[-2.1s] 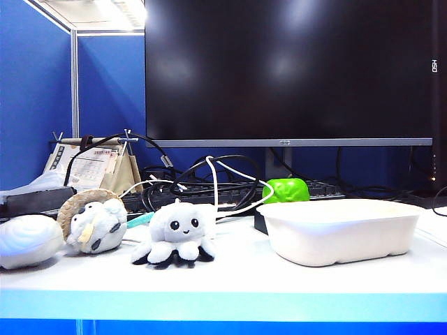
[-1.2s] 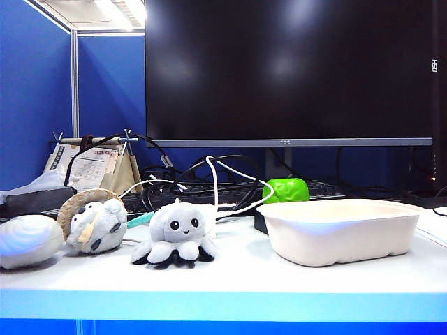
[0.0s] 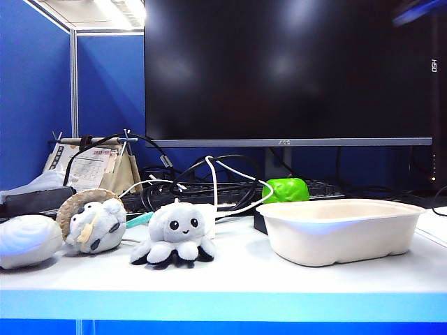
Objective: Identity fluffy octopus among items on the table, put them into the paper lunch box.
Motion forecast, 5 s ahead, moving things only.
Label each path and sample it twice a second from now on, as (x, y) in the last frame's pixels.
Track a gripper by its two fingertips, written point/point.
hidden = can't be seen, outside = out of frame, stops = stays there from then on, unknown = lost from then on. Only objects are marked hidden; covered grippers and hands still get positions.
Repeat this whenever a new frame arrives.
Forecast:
robot's right gripper: (395, 15)/(395, 15) (288, 112)/(288, 112) (226, 105)/(227, 106) (202, 153)/(207, 158) (179, 148)/(184, 154) (165, 173)/(190, 199) (157, 158)/(180, 182) (157, 157)/(208, 197) (140, 191)/(199, 224) (146, 176)/(203, 202) (138, 202)/(200, 217)

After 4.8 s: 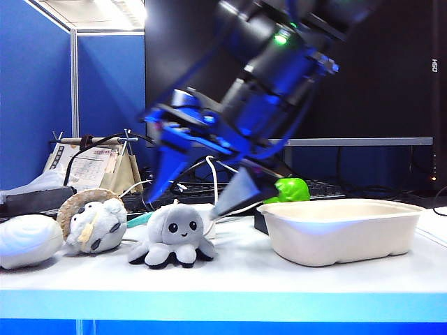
fluffy grey octopus plush: (172, 237) (172, 237) (170, 238) (169, 238) (169, 238) (165, 238) (164, 237) (163, 239) stops
paper lunch box: (340, 231) (340, 231) (340, 231) (347, 223) (345, 225) (340, 230) stops
robot's right gripper: (148, 200)/(209, 218) (134, 222)/(198, 233) (139, 228)/(202, 236) (139, 235)/(202, 242) (139, 235)/(202, 242) (139, 236)/(187, 242) (140, 219)/(187, 227) (134, 184)/(191, 195) (135, 216)/(199, 222) (123, 235)/(189, 241) (133, 237)/(178, 241)

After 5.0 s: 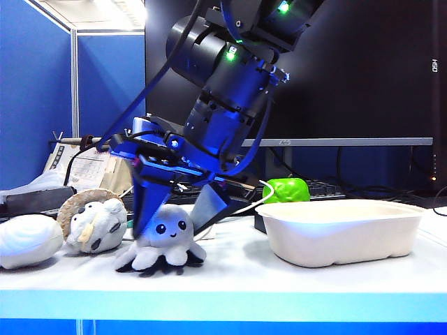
fluffy grey octopus plush: (161, 239) (163, 239) (160, 230) (151, 197) (187, 182) (230, 158) (287, 154) (337, 154) (355, 103) (370, 61) (333, 121)
robot's right gripper: (133, 237)/(178, 241) (141, 238)/(172, 240) (143, 239)/(171, 241) (136, 204)/(164, 208) (180, 202)/(206, 204) (219, 146)/(242, 149) (270, 160)/(292, 158) (317, 166)/(338, 159) (338, 110)/(360, 105) (338, 64)/(364, 66) (309, 128)/(334, 127)

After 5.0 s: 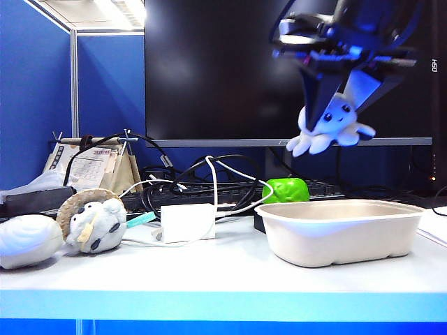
fluffy grey octopus plush: (330, 125) (338, 162) (332, 183) (328, 204) (328, 221) stops
robot's right gripper: (308, 129)/(333, 128) (319, 165)/(338, 163) (314, 180)/(333, 178) (309, 201)/(328, 199) (292, 205)/(347, 198) (301, 182)/(360, 177) (346, 19)/(409, 33) outside outside outside outside

